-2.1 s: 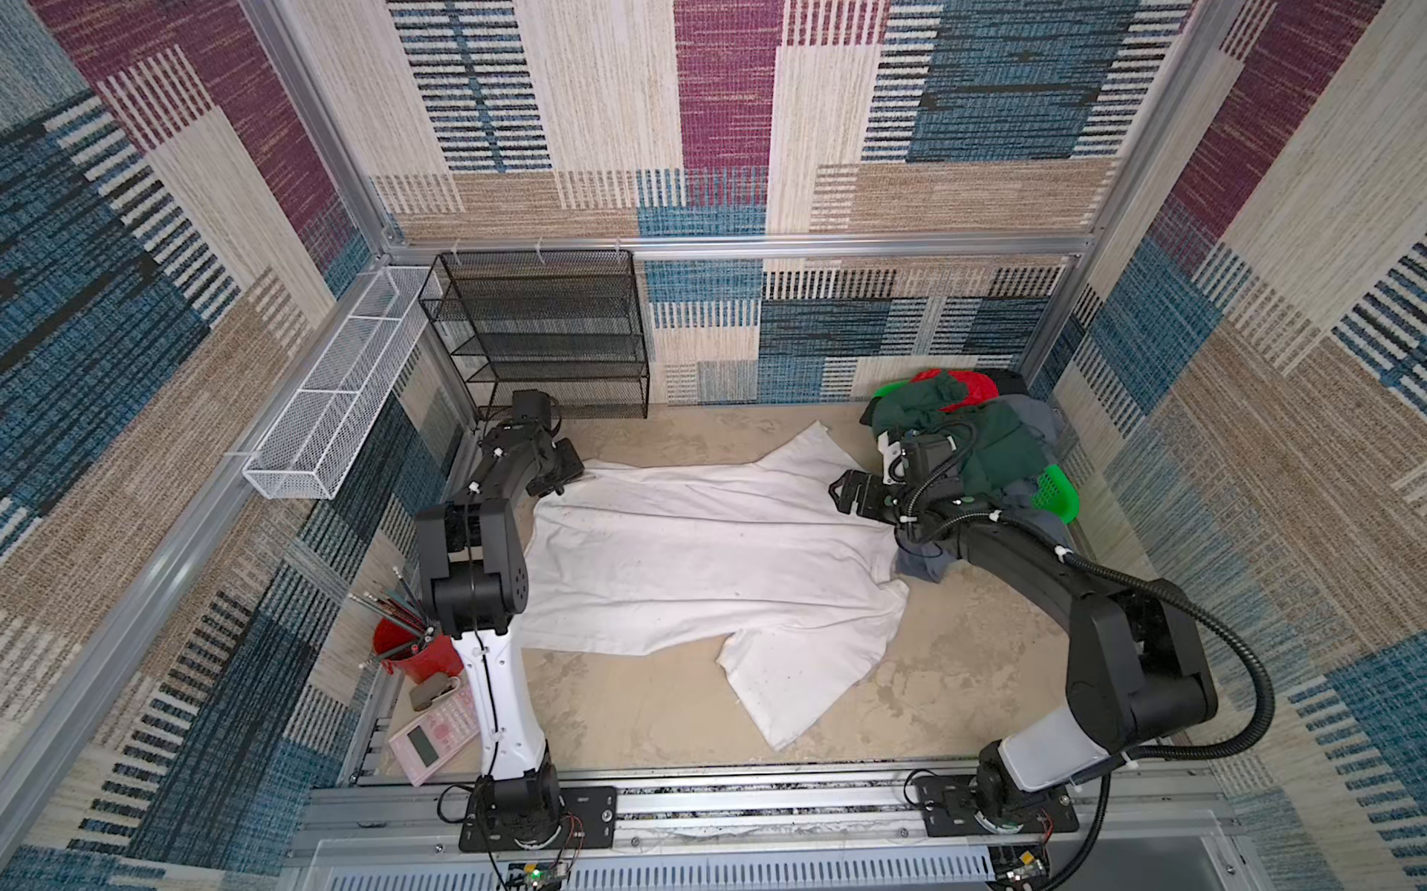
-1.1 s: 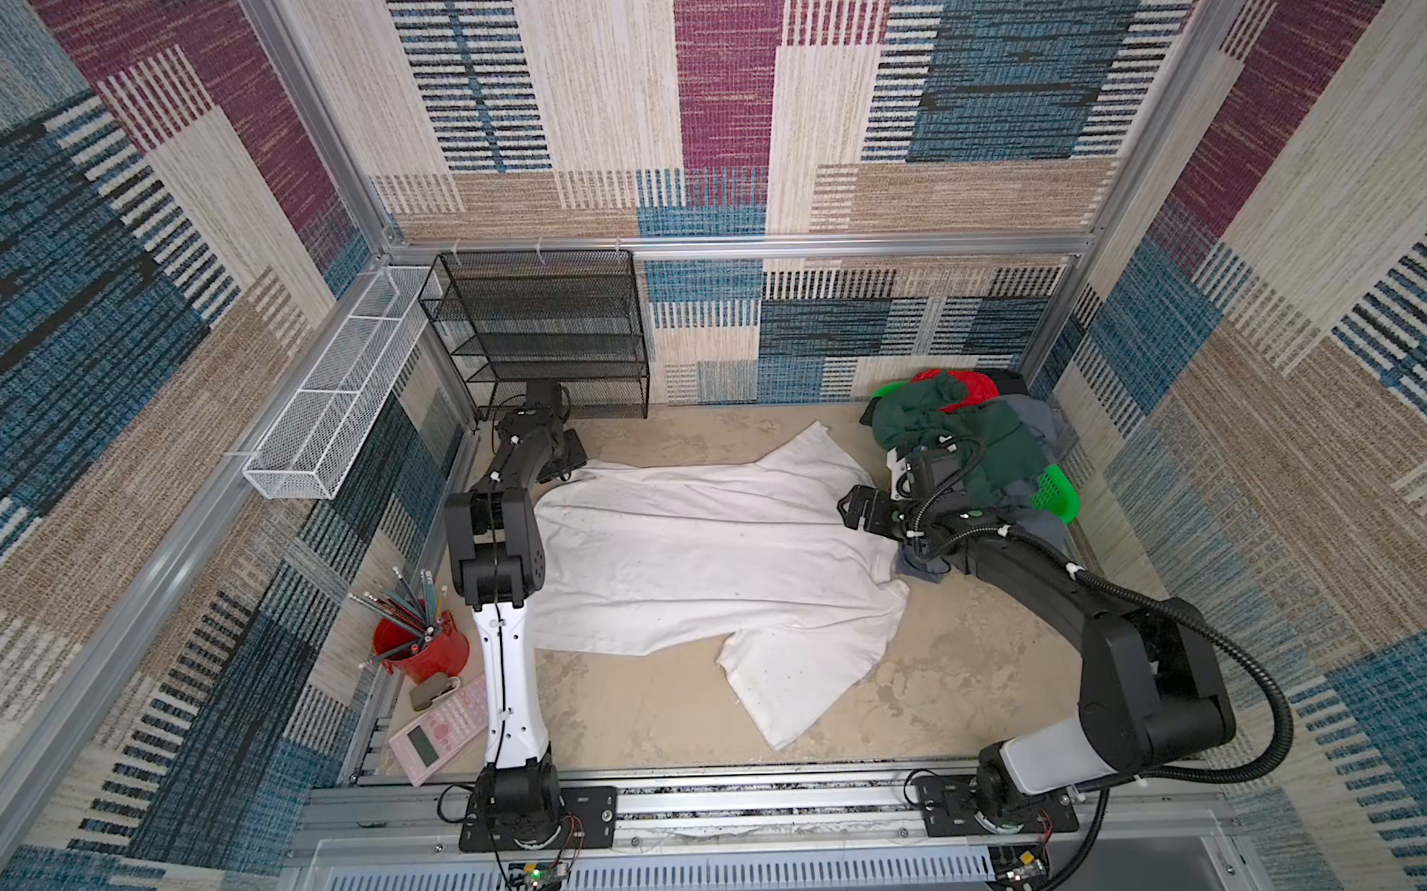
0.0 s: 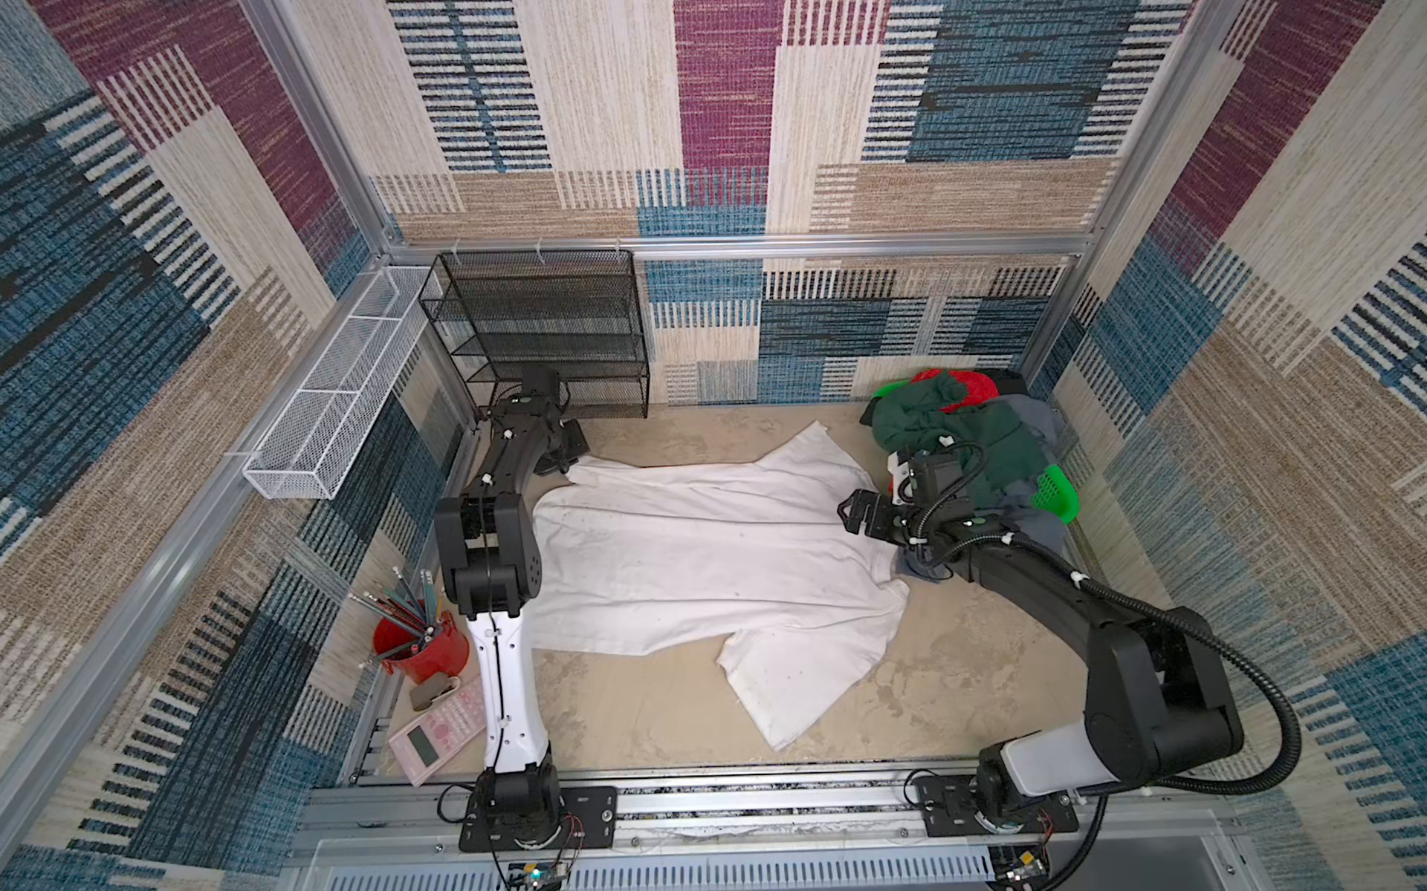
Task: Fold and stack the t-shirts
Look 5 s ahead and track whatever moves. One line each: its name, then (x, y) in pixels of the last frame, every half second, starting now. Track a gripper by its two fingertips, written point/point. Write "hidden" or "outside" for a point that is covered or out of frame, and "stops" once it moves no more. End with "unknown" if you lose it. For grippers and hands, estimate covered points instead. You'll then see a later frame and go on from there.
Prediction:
left gripper: (566, 470)/(586, 454) (582, 468)/(604, 452) (586, 468)/(604, 466) (591, 467)/(608, 465) (595, 466)/(609, 464) (598, 465)/(611, 463) (603, 464)/(615, 461) (602, 459)/(611, 457) stops
right gripper: (838, 510)/(849, 532) (834, 506)/(847, 528) (823, 486)/(834, 506) (813, 469)/(823, 483) (808, 457)/(816, 467) (803, 446)/(810, 452) (806, 447)/(813, 452) (817, 433)/(824, 439) (831, 440)/(838, 446) stops

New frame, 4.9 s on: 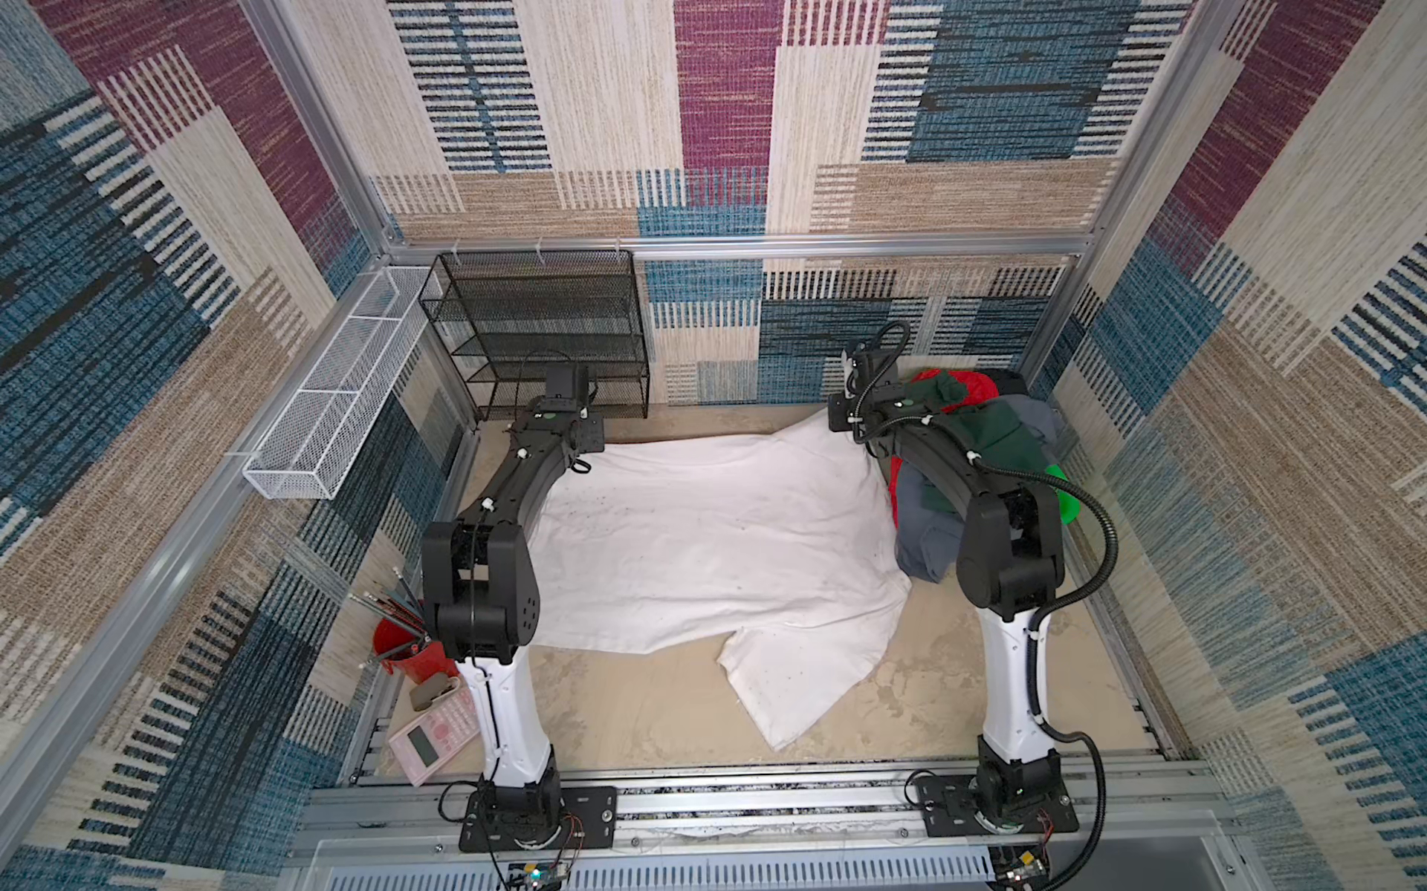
white t-shirt: (729, 552) (729, 565) (729, 578) stops
left gripper: (593, 450)/(602, 448) (593, 463)/(602, 461) (593, 476)/(602, 474) (591, 466)/(600, 463) (591, 459)/(599, 456) (589, 468)/(598, 466) (589, 477)/(599, 475) (535, 484)/(585, 480) (596, 486)/(617, 518) (609, 501)/(627, 537) (611, 508)/(627, 546)
right gripper: (830, 423)/(836, 430) (839, 461)/(846, 468) (849, 499)/(856, 505) (849, 517)/(856, 524) (847, 521)/(854, 527) (845, 529)/(852, 535) (847, 535)/(853, 542) (838, 514)/(847, 535) (809, 491)/(814, 512) (780, 495)/(785, 512) (783, 497)/(787, 512)

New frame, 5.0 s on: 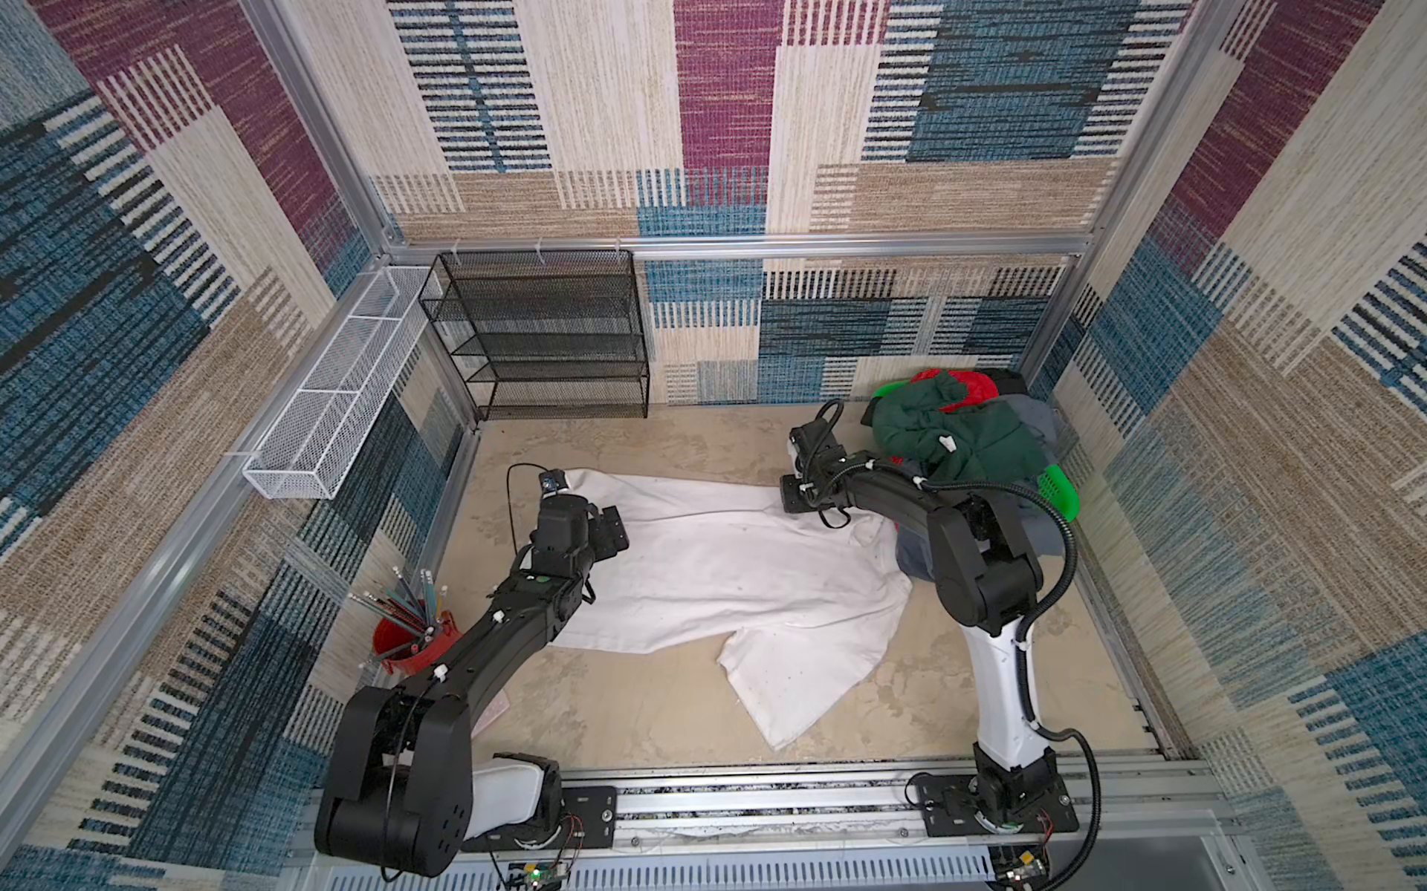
left gripper: (611, 508)/(627, 546) (611, 509)/(627, 547) (610, 510)/(626, 548) (608, 512)/(623, 550) (606, 512)/(622, 550) (609, 506)/(623, 547) (615, 502)/(625, 544) (622, 506)/(630, 546) (632, 509)/(636, 550) stops
right gripper: (783, 497)/(787, 512) (779, 490)/(784, 506) (776, 488)/(780, 503) (776, 491)/(780, 503) (776, 492)/(780, 502) (772, 499)/(777, 507) (766, 531)/(771, 538) (757, 572)/(764, 579) (774, 536)/(780, 546) (788, 516)/(793, 527) (789, 519)/(796, 530)

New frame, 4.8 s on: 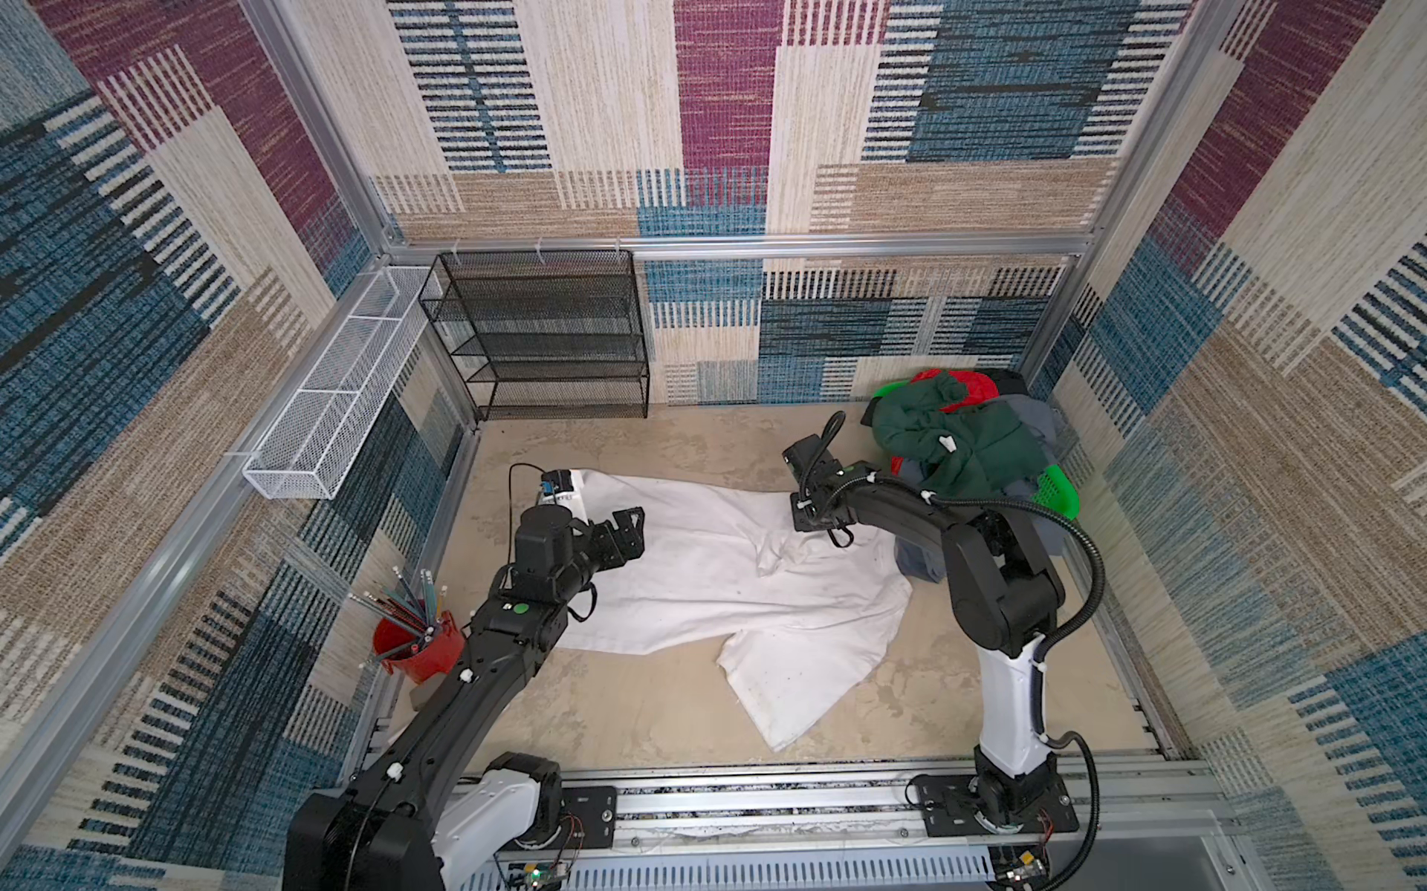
left gripper: (640, 510)/(642, 552) (643, 509)/(645, 551) (644, 508)/(647, 550) (644, 508)/(647, 550) (644, 508)/(647, 550) (644, 508)/(647, 550) (646, 506)/(648, 548) (634, 543)/(638, 587) (626, 562)/(635, 605) (620, 575)/(635, 615) (616, 569)/(631, 609)
right gripper: (792, 519)/(798, 530) (786, 519)/(793, 530) (786, 520)/(792, 532) (795, 526)/(800, 537) (812, 541)/(816, 555) (824, 566)/(828, 586) (832, 572)/(838, 597) (848, 613)/(858, 638) (862, 629)/(868, 650) (874, 635)/(874, 653) (888, 608)/(888, 626)

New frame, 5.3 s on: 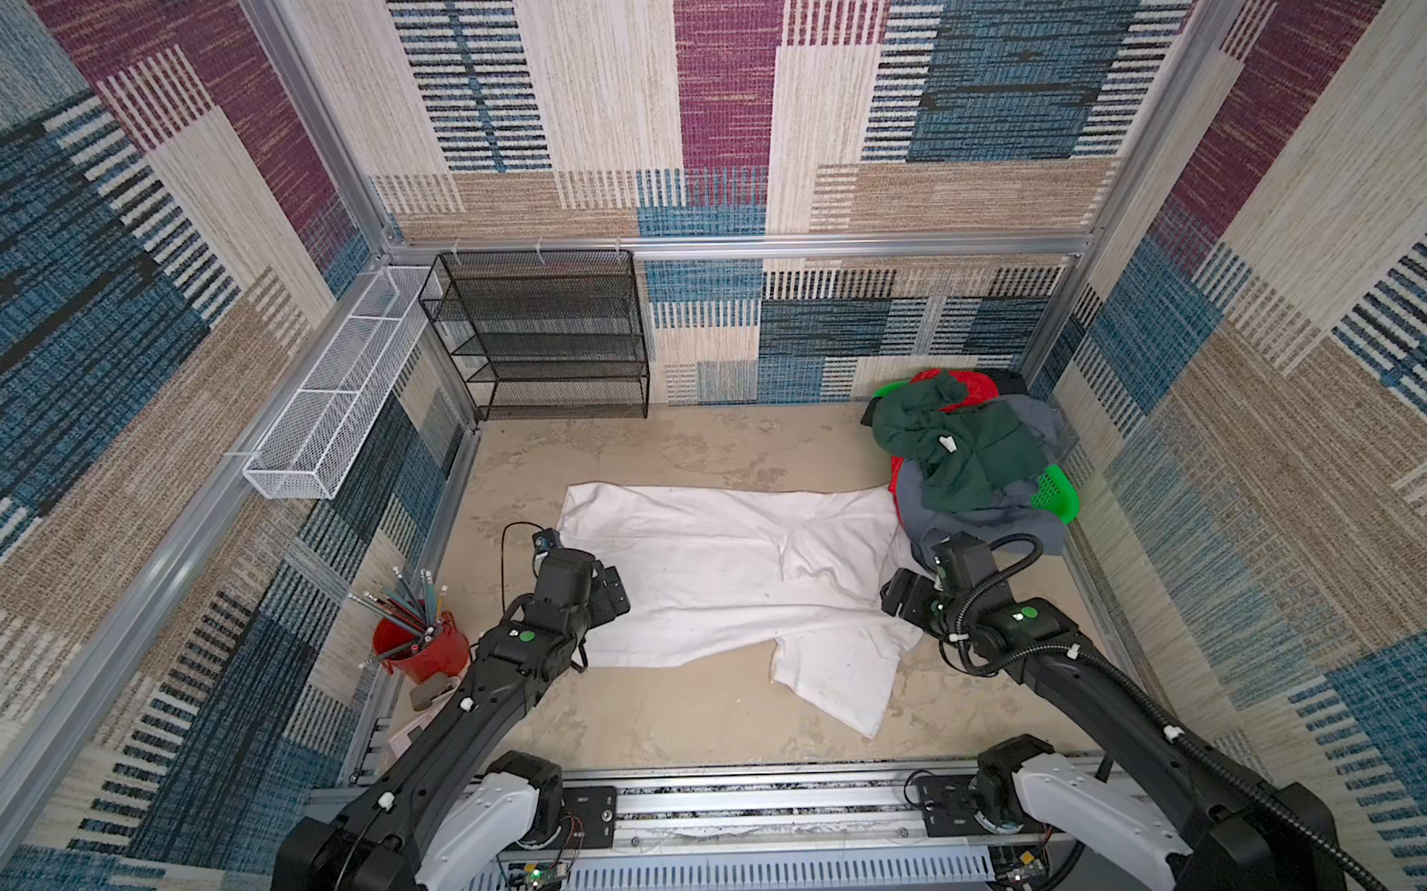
white t-shirt: (740, 584) (740, 584) (740, 584) (740, 584) (734, 579) (731, 579) (731, 579) (731, 578) (731, 570) (731, 562) (729, 555)
left gripper: (613, 568)/(629, 608) (600, 568)/(618, 606) (591, 564)/(611, 597) (591, 564)/(611, 599) (586, 575)/(609, 613) (587, 589)/(610, 625) (583, 621)/(604, 648) (587, 650)/(596, 644) (589, 627)/(599, 620) (593, 601)/(603, 594) (600, 572)/(609, 565)
right gripper: (883, 588)/(885, 613) (856, 644)/(865, 664) (865, 691)/(872, 706) (863, 682)/(867, 693) (863, 650)/(870, 664) (868, 630)/(872, 646) (870, 629)/(872, 646) (870, 623)/(874, 641) (874, 609)/(875, 625) (875, 590)/(875, 605) (868, 563)/(866, 576)

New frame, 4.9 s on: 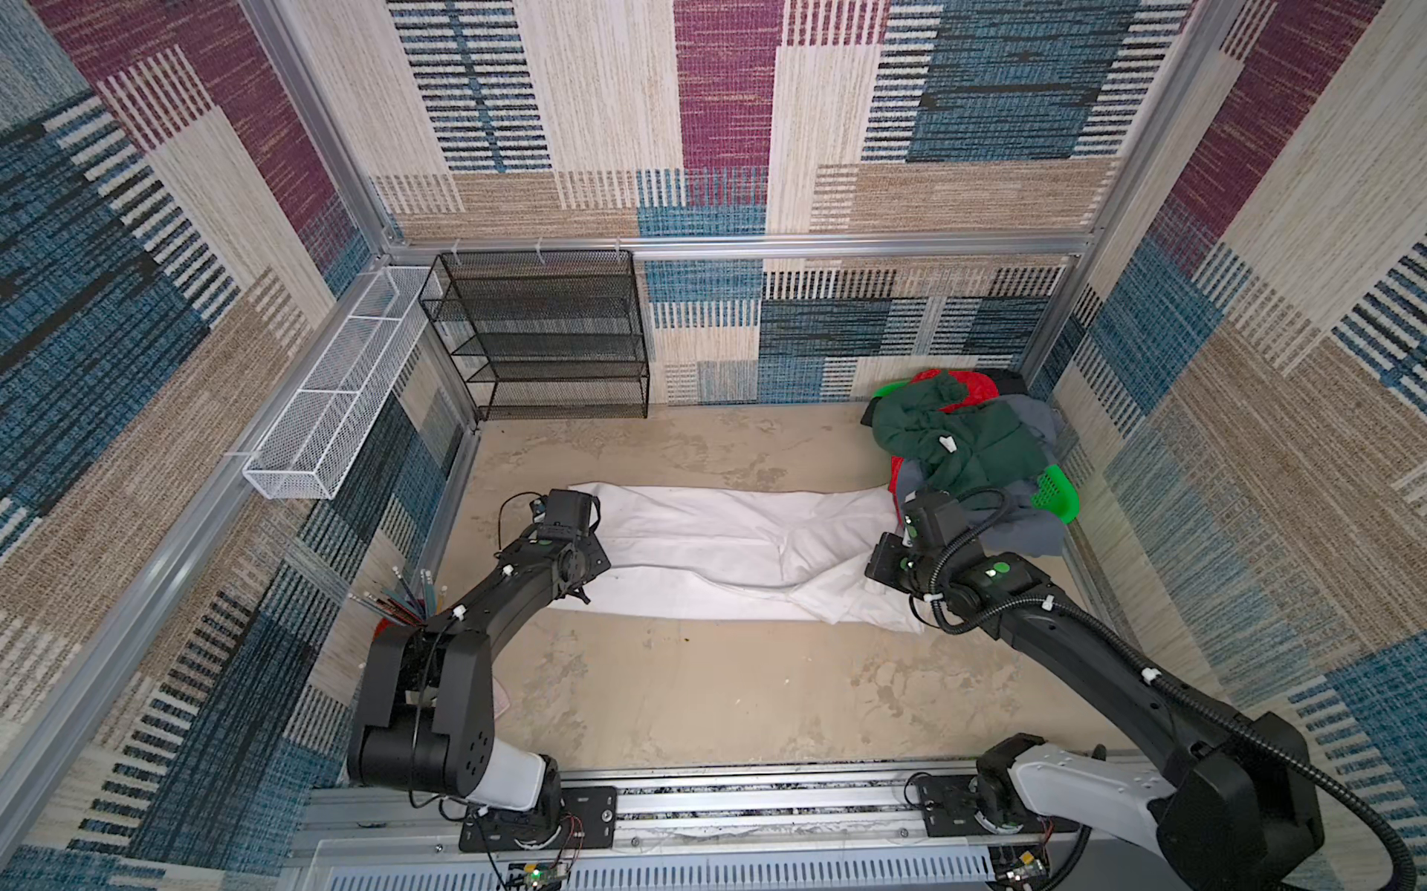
left gripper: (600, 572)/(609, 566) (602, 568)/(611, 561) (613, 537)/(624, 559) (634, 529)/(643, 567) (734, 552)/(733, 590) (813, 574)/(807, 613) (847, 595)/(841, 635) stops
right gripper: (870, 564)/(867, 577) (863, 561)/(861, 575) (863, 561)/(861, 575) (852, 539)/(857, 558) (869, 542)/(876, 564) (884, 580)/(895, 604) (885, 606)/(901, 630) stops

